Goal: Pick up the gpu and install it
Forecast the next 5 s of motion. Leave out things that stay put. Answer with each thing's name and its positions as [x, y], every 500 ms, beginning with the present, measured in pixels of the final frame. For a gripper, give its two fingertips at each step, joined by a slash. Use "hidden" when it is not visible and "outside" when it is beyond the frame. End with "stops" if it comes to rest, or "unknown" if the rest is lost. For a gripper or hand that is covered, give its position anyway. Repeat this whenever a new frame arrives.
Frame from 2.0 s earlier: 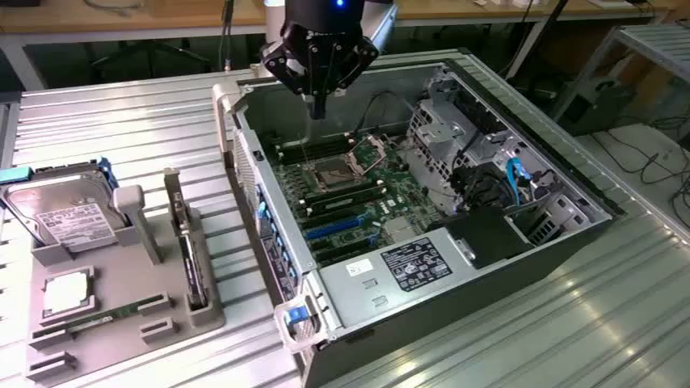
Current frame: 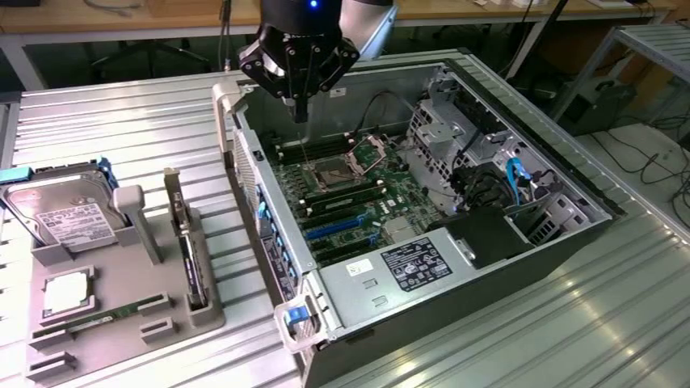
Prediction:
gripper: [300, 118]/[299, 118] [297, 118]/[296, 118] [294, 119]/[293, 119] [290, 120]/[289, 120] [284, 121]/[284, 121] [281, 121]/[281, 121] [278, 122]/[278, 122] [275, 123]/[274, 123] [272, 124]/[271, 124] [268, 124]/[268, 124] [264, 125]/[264, 125]

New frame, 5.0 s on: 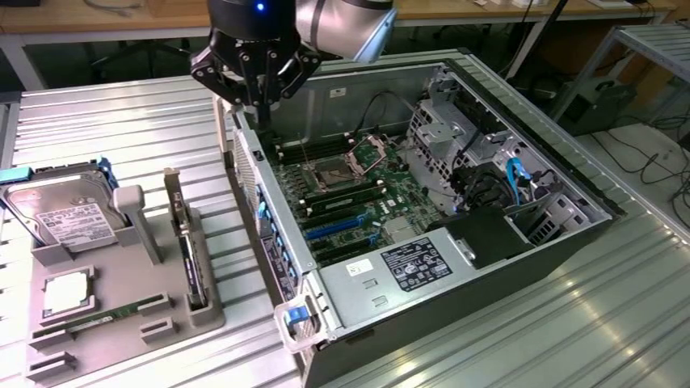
gripper: [264, 125]/[264, 125] [260, 126]/[260, 126] [256, 127]/[255, 128] [251, 129]/[251, 129] [248, 130]/[247, 130] [243, 131]/[242, 131] [239, 132]/[238, 132] [232, 135]/[231, 135] [226, 138]/[225, 138] [221, 139]/[220, 140] [215, 142]/[214, 142]

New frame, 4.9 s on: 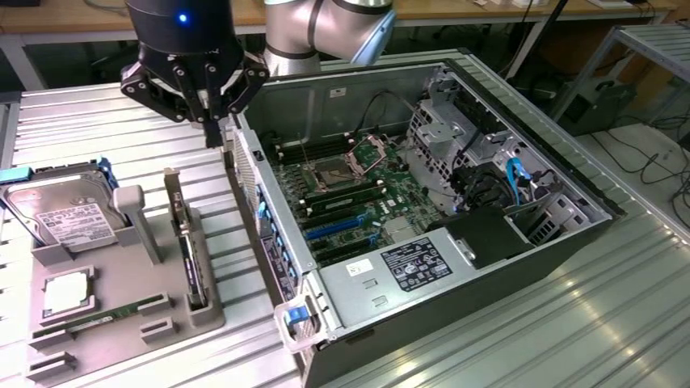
gripper: [216, 141]/[216, 141] [210, 144]/[209, 144] [204, 146]/[203, 146] [197, 149]/[196, 149] [189, 153]/[189, 154] [179, 158]/[178, 158] [160, 162]/[159, 162] [150, 165]/[149, 165] stops

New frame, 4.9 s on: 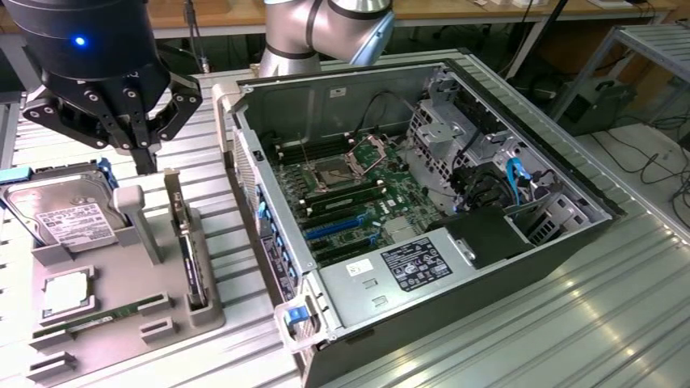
gripper: [149, 168]/[149, 168] [153, 168]/[145, 169] [167, 165]/[130, 170] [175, 162]/[119, 170] [178, 161]/[116, 170] [178, 161]/[116, 170] [178, 162]/[117, 171] [180, 168]/[119, 177] [182, 175]/[122, 184] [188, 181]/[130, 190] [193, 185]/[136, 195]

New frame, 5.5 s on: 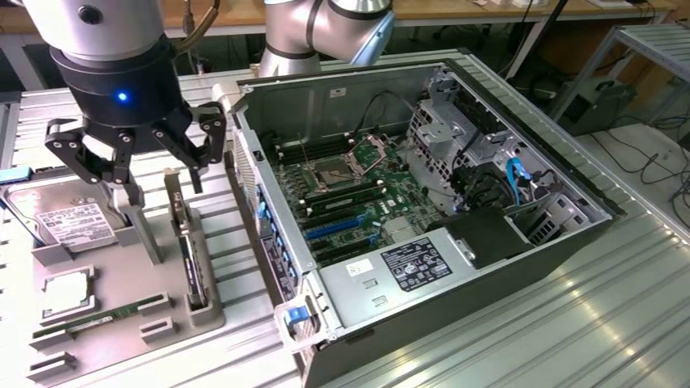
gripper: [195, 188]/[139, 198] [197, 192]/[143, 202] [199, 196]/[145, 206] [200, 199]/[148, 210] [202, 203]/[149, 214] [202, 205]/[150, 216] [203, 207]/[151, 218] [203, 211]/[153, 223] [205, 218]/[155, 231] stops

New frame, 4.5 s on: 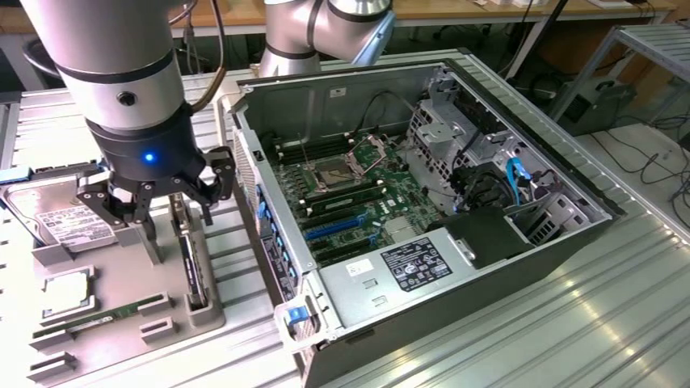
gripper: [206, 221]/[156, 233] [206, 223]/[157, 236] [207, 225]/[157, 237] [207, 226]/[158, 239] [208, 229]/[159, 241] [208, 231]/[160, 243] [209, 233]/[161, 245] [209, 235]/[162, 247] [210, 237]/[163, 250] stops

